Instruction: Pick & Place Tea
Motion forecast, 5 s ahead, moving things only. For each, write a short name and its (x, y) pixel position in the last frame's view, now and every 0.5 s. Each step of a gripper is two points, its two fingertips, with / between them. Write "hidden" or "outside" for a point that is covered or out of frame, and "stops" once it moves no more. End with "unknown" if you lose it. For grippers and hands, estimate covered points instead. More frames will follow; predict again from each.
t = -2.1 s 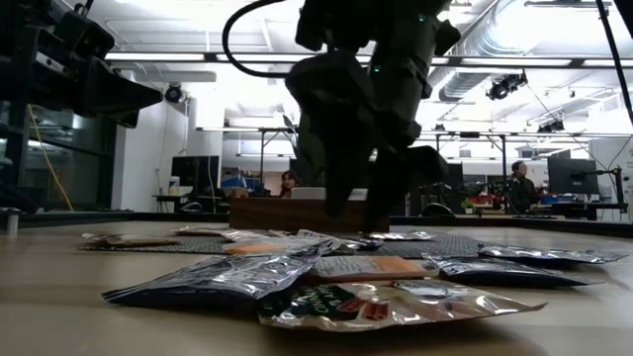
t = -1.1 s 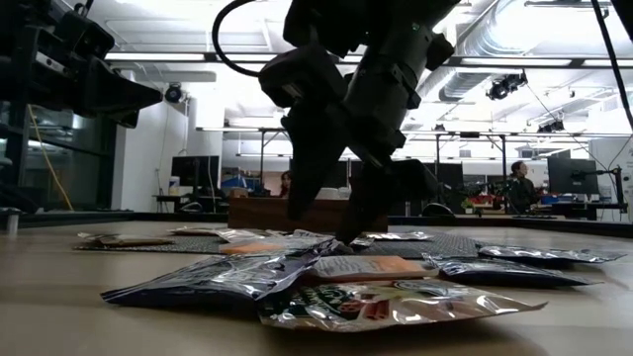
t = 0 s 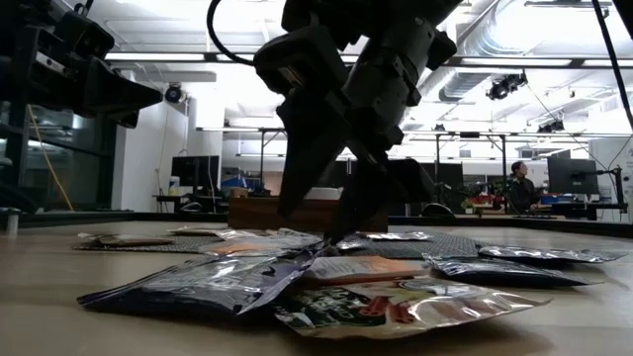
white and orange Tazo tea packet: (260, 245) (255, 245) (255, 245) (241, 246) (241, 246) (241, 244) (240, 221) (282, 183) (322, 172) (351, 165) (359, 169)
white and orange Tazo tea packet: (357, 269) (355, 269) (355, 269) (350, 270) (347, 269) (343, 269) (329, 269) stops
dark purple foil tea packet: (211, 282) (208, 283) (208, 283) (197, 286) (194, 287) (186, 288) (158, 292) (144, 293) stops
green and cream cinnamon tea packet: (398, 307) (399, 307) (399, 307) (402, 309) (402, 310) (406, 311) (422, 314) stops
robot's right gripper: (280, 211)/(321, 242) (279, 205)/(315, 234) (276, 207)/(311, 234) (265, 224)/(300, 250) (280, 237)/(297, 248) (286, 241)/(288, 242) (262, 183)/(263, 183) (309, 151)/(309, 151) (338, 149)/(338, 149) (357, 141)/(357, 141) (363, 148)/(363, 148)

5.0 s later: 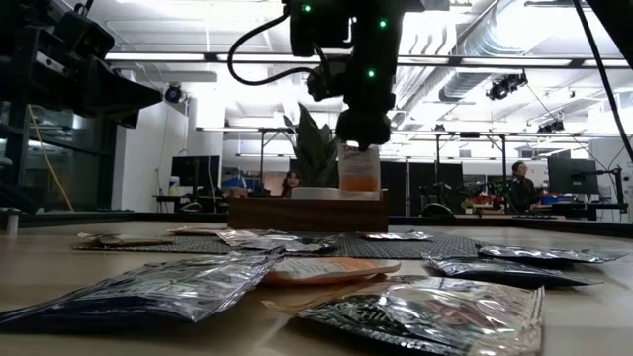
white and orange Tazo tea packet: (359, 169) (357, 188) (358, 197) (358, 199) (357, 202) stops
robot's right gripper: (363, 148)/(363, 148) (360, 166)/(360, 166) (361, 175)/(361, 175) (360, 176)/(361, 166) (356, 169)/(359, 155) (349, 181)/(350, 174) (332, 161)/(324, 167) (319, 186)/(303, 186) (299, 216)/(280, 209) (292, 220)/(274, 215) (283, 232)/(265, 220)

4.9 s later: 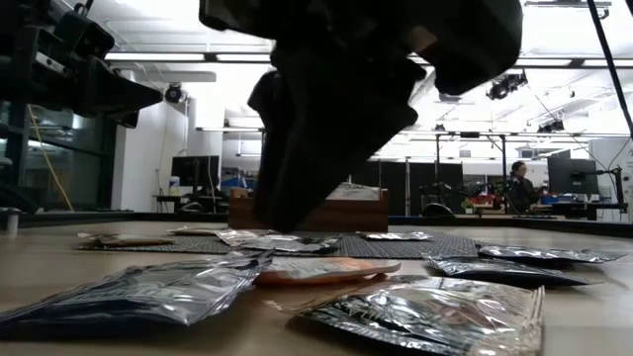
white and orange Tazo tea packet: (322, 270) (322, 270) (322, 270) (322, 270) (313, 268) (300, 266) (280, 262) (254, 226) (256, 172) (334, 147) (366, 167)
dark purple foil tea packet: (133, 297) (133, 297) (133, 297) (132, 297) (123, 299) (112, 301) (93, 302) (79, 304) stops
robot's right gripper: (275, 231)/(258, 220) (263, 230)/(248, 218) (249, 219)/(234, 209) (243, 243)/(229, 231) (232, 284)/(221, 266) (237, 304)/(230, 291) (226, 298)/(225, 296) (220, 243)/(220, 243) (248, 150)/(248, 150) (337, 127)/(337, 127) (368, 147)/(368, 147)

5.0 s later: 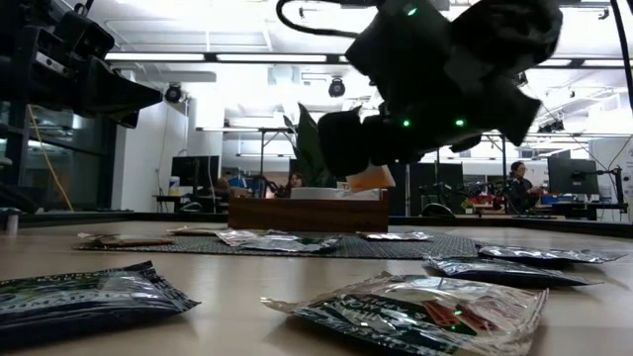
white and orange Tazo tea packet: (366, 167) (363, 173) (360, 179) (358, 181) (358, 181) (358, 186) (357, 192) stops
robot's right gripper: (368, 147)/(368, 147) (368, 155)/(368, 155) (366, 163)/(366, 163) (364, 169)/(364, 169) (363, 170)/(363, 170) (363, 176)/(363, 176) (363, 178)/(363, 178) (351, 185)/(367, 184) (337, 182)/(358, 179) (326, 171)/(347, 165) (329, 178)/(350, 172)

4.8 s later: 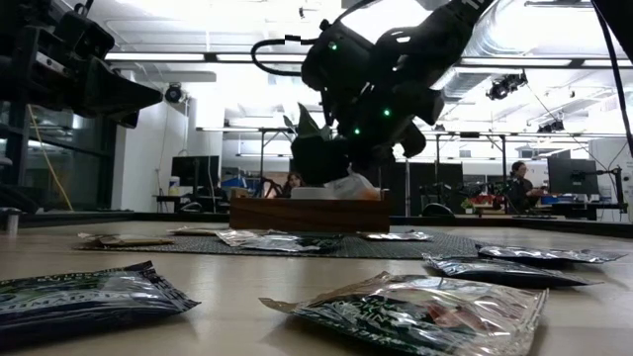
white and orange Tazo tea packet: (352, 191) (357, 196) (361, 201) (362, 200) (361, 196) stops
robot's right gripper: (331, 174)/(352, 168) (336, 189)/(361, 182) (348, 196)/(373, 184) (354, 182)/(377, 169) (366, 162)/(389, 153) (405, 177)/(435, 176) (399, 199)/(435, 201) (392, 224)/(428, 225) (392, 232)/(430, 233) (396, 244)/(433, 245) (402, 250)/(423, 250)

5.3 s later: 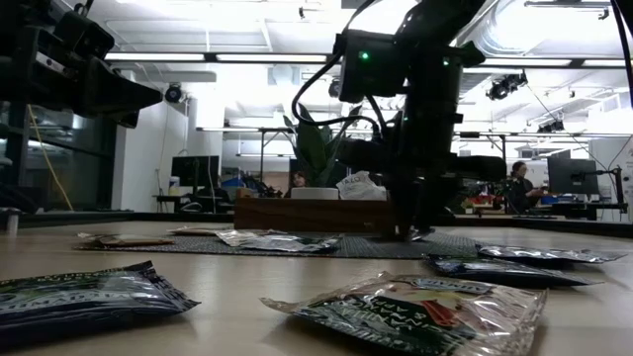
shiny foil tea packet: (398, 232) (390, 219) (368, 186) (329, 140) (318, 176) (318, 198) hidden hidden hidden hidden (316, 206)
robot's right gripper: (407, 249)/(418, 249) (398, 224)/(399, 224) (371, 185)/(371, 185) (328, 120)/(328, 120) (309, 141)/(309, 141) (312, 167)/(312, 167) (314, 171)/(314, 171) (316, 176)/(316, 176) (317, 179)/(316, 169) (315, 180)/(314, 166) (304, 157)/(306, 136)

